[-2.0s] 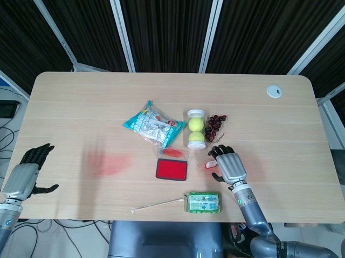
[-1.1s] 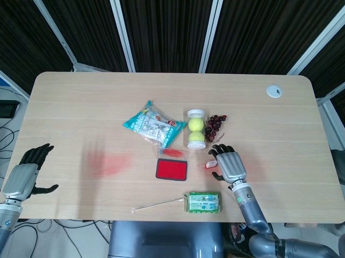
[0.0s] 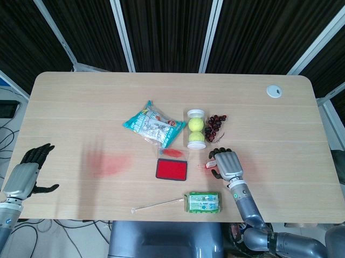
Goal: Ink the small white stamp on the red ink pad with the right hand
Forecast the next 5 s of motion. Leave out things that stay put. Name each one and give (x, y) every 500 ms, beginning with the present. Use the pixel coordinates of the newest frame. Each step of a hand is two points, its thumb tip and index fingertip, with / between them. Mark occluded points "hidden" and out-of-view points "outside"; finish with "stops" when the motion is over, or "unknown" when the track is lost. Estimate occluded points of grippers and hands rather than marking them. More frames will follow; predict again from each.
small white stamp: (211, 164) (211, 164) (211, 164) (211, 164) (211, 165) (211, 165) (202, 167) (186, 167) (177, 167) (174, 168) (171, 169)
right robot hand: (212, 170)/(210, 157) (210, 170)/(208, 160) (209, 169)/(208, 161) (208, 169)/(207, 161) (208, 168)/(208, 161) (207, 168)/(207, 162) (198, 170)/(198, 163) (182, 170)/(182, 163) (174, 170)/(174, 163) (171, 171)/(171, 164) (168, 172)/(168, 164)

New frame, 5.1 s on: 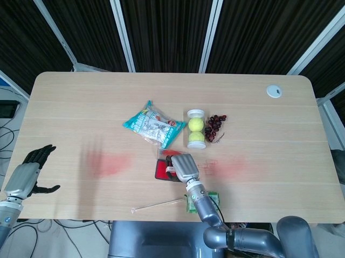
small white stamp: (171, 169) (170, 169) (170, 170) (174, 166) (202, 164) (205, 163) (207, 163) (209, 164) stops
right robot hand: (168, 172)/(168, 164) (167, 171)/(167, 164) (167, 173)/(167, 166) (171, 169)/(171, 162) (198, 167)/(199, 160) (202, 165)/(203, 159) (204, 164)/(205, 159) (206, 165)/(207, 160) stops

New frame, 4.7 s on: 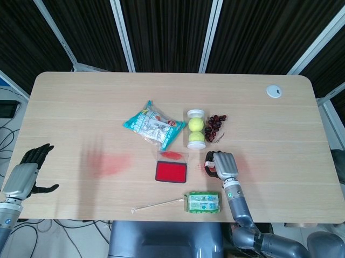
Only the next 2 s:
right robot hand: (206, 167)/(207, 161) (206, 167)/(207, 161) (208, 167)/(206, 160) (208, 170)/(205, 155) (212, 173)/(211, 139)

